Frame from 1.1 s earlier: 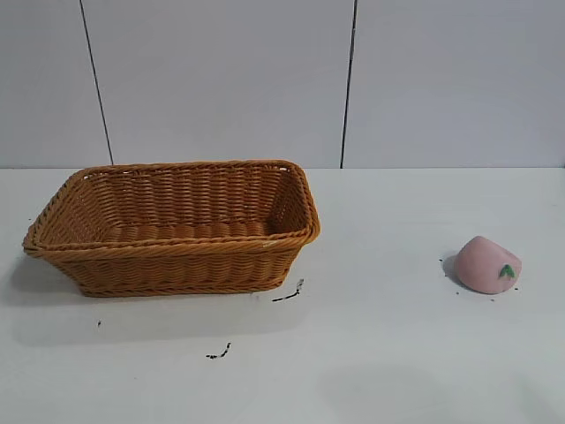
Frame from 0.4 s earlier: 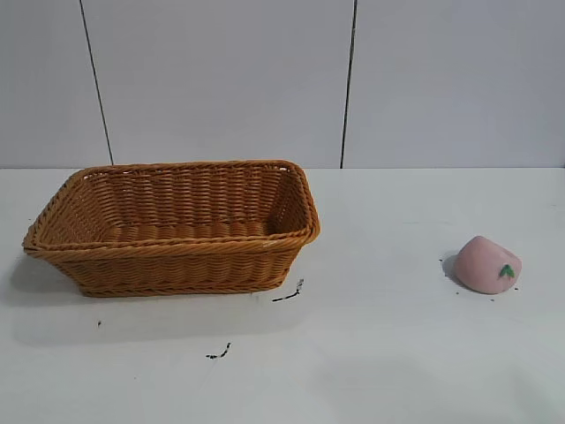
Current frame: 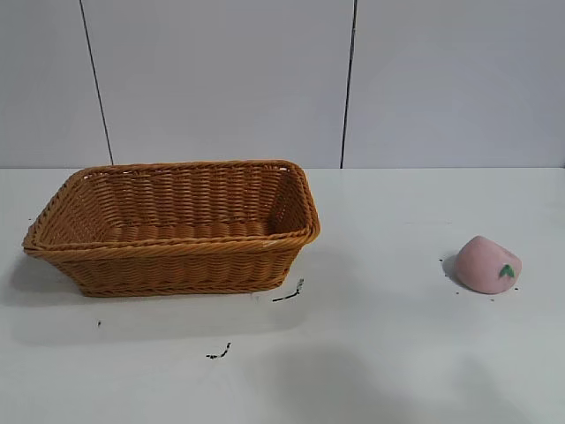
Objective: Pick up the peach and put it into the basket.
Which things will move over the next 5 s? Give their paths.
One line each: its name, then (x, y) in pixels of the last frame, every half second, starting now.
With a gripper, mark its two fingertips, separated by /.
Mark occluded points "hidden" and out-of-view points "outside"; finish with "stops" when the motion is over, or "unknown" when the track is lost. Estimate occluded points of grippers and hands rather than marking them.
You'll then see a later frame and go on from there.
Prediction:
pink peach with green leaf: (487, 265) (487, 265) (487, 265) (487, 265) (487, 265) (489, 265) (497, 221) (507, 129) (399, 66) (255, 109) (203, 202)
black robot gripper: outside (525, 147)/(563, 144) (469, 208)/(547, 204) (444, 260)/(525, 256) (443, 264)/(523, 261) (455, 271)/(518, 263) (477, 231)/(518, 216) (491, 138)/(526, 119) (384, 76)/(420, 52) (243, 121)/(275, 96) (188, 214)/(224, 190)

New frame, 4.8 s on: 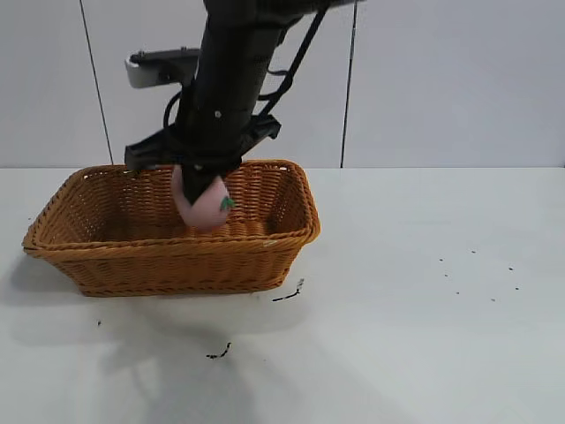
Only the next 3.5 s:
pink peach with green leaf: (200, 195) (205, 218) (201, 240) stops
black robot gripper: (191, 205)/(222, 181) (179, 213)/(230, 191) (192, 141)/(272, 128) (375, 101)/(449, 98) (461, 108)/(540, 110) outside outside outside

